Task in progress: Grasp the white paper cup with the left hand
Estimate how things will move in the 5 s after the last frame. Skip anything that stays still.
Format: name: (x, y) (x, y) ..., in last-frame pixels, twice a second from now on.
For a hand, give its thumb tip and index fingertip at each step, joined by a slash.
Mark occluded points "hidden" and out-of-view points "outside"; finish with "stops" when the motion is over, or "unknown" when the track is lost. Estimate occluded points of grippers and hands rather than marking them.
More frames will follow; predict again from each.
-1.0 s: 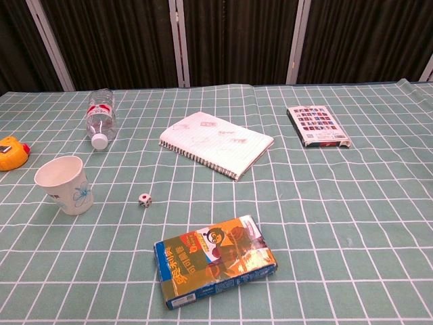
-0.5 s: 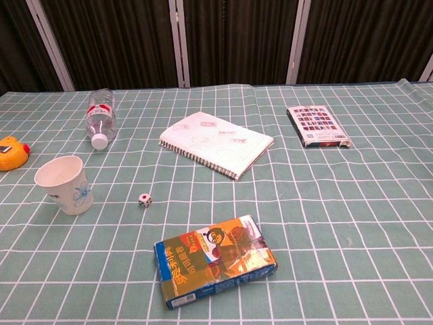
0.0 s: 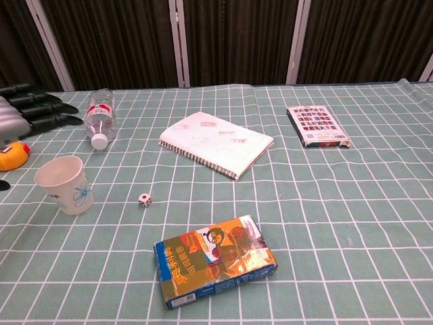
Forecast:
white paper cup: (66, 185) (66, 185) (64, 181) (78, 175) (76, 179) (73, 181) (69, 186) (63, 194) (79, 164) (118, 163) (143, 172)
black and silver robot hand: (9, 186)/(82, 122) (54, 205)/(130, 163) (53, 197)/(72, 175) (74, 188)/(83, 162) (68, 192)/(98, 137) (58, 197)/(105, 143) (67, 219)/(119, 171) (69, 218)/(96, 187) (98, 173)/(105, 139) (130, 162)/(130, 135) (152, 167)/(152, 136)

